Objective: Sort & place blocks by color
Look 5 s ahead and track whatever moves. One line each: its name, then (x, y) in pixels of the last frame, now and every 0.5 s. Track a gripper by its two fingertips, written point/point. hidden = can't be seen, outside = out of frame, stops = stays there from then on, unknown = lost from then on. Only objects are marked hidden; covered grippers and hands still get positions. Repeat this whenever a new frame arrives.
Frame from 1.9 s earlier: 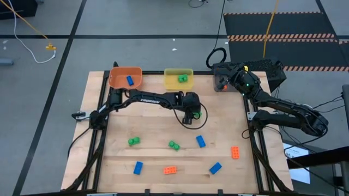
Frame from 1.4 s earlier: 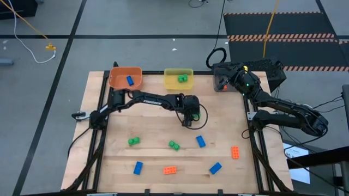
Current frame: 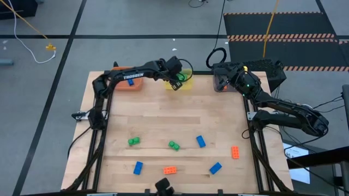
green block: (179, 77) (171, 82) stops
green block: (174, 145) (174, 145) (174, 145) (174, 145) (174, 145) (174, 145) hidden hidden hidden (175, 71) (177, 72)
robot's left gripper: (174, 75)/(176, 79) (172, 72)/(178, 81) (178, 104)/(179, 113) (177, 132)/(177, 143) (176, 139)/(174, 148) (174, 140)/(172, 150) (175, 142)/(173, 146) (181, 123)/(182, 127) (175, 78)/(178, 82) (168, 68)/(171, 72) (172, 68)/(177, 74)

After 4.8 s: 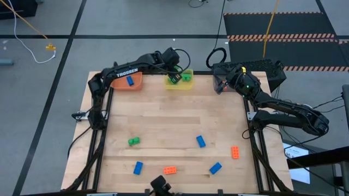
green block: (176, 71) (179, 75) (183, 79) (186, 83) stops
robot's left gripper: (172, 67)/(175, 71) (171, 70)/(177, 77) (173, 72)/(178, 79) (168, 104)/(171, 112) (156, 123)/(160, 132) (160, 132)/(164, 141) (138, 134)/(142, 142) (131, 134)/(134, 143) (131, 135)/(135, 146) (135, 140)/(136, 144) (149, 126)/(151, 130)

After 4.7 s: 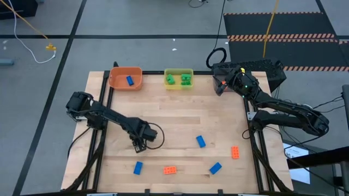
robot's left gripper: (136, 137)/(138, 141) (162, 109)/(164, 114) (174, 79)/(177, 82) (178, 74)/(181, 77) (172, 74)/(176, 77) (174, 75)/(178, 80) (177, 81)/(182, 88) (178, 108)/(181, 116) (200, 116)/(202, 122) (183, 102)/(185, 107) (169, 99)/(170, 104)
robot's right gripper: (213, 75)/(219, 69) (213, 74)/(219, 67) (213, 74)/(219, 67) (213, 73)/(219, 66) (213, 73)/(219, 67) (213, 73)/(219, 67) (213, 74)/(219, 67) (213, 74)/(219, 68) (211, 80)/(216, 74) (208, 85)/(212, 78) (191, 103)/(192, 95)

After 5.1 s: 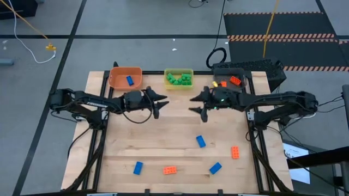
blue block: (201, 142) (201, 142) (201, 142) (201, 142) (202, 141) hidden hidden (168, 111) (168, 114) (168, 117) (167, 121)
robot's left gripper: (168, 97)/(169, 102) (162, 92)/(163, 97) (161, 95)/(162, 100) (161, 102)/(161, 107) (161, 107)/(161, 112) (160, 107)/(161, 112) (160, 106)/(161, 112) (157, 101)/(158, 107) (160, 103)/(159, 112) (167, 114)/(163, 120) (167, 115)/(165, 120)
robot's right gripper: (189, 108)/(190, 100) (196, 125)/(200, 117) (197, 141)/(203, 135) (198, 142)/(205, 137) (201, 143)/(207, 138) (204, 142)/(206, 139) (188, 126)/(190, 123) (168, 114)/(169, 110) (167, 117)/(168, 113) (167, 122)/(167, 118) (168, 125)/(167, 121)

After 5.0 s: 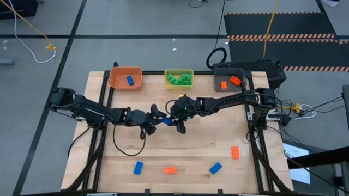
blue block: (167, 121) (167, 120) (166, 116) (160, 102) (145, 87) (136, 85) (127, 83) (119, 81) stops
robot's left gripper: (167, 115)/(165, 120) (167, 118)/(166, 121) (165, 115)/(164, 117) (158, 101)/(158, 103) (138, 83)/(139, 85) (127, 81)/(130, 84) (132, 84)/(138, 90) (143, 105)/(146, 113) (141, 134)/(143, 142) (136, 153)/(140, 160) (136, 163)/(143, 169)
robot's right gripper: (168, 125)/(167, 121) (167, 124)/(167, 120) (166, 121)/(167, 115) (171, 119)/(171, 114) (172, 119)/(172, 114) (171, 121)/(172, 116) (171, 122)/(172, 116) (175, 120)/(175, 115) (171, 127)/(171, 121) (172, 130)/(171, 124) (176, 130)/(176, 125)

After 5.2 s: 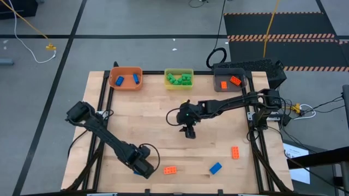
blue block: (138, 168) (134, 167) hidden hidden (133, 147) (132, 122) (131, 93) (130, 78) (131, 83) stops
robot's left gripper: (138, 165)/(144, 171) (132, 163)/(139, 168) (128, 164)/(135, 169) (130, 163)/(137, 169) (131, 155)/(133, 158) (134, 120)/(137, 122) (130, 89)/(132, 91) (128, 74)/(131, 76) (128, 75)/(137, 80) (150, 93)/(155, 99) (168, 110)/(170, 117)
robot's right gripper: (179, 131)/(179, 126) (180, 133)/(179, 128) (179, 133)/(179, 128) (180, 133)/(179, 128) (180, 133)/(179, 128) (182, 133)/(181, 127) (181, 132)/(180, 126) (181, 134)/(180, 128) (183, 136)/(182, 130) (186, 136)/(185, 130) (182, 135)/(181, 129)

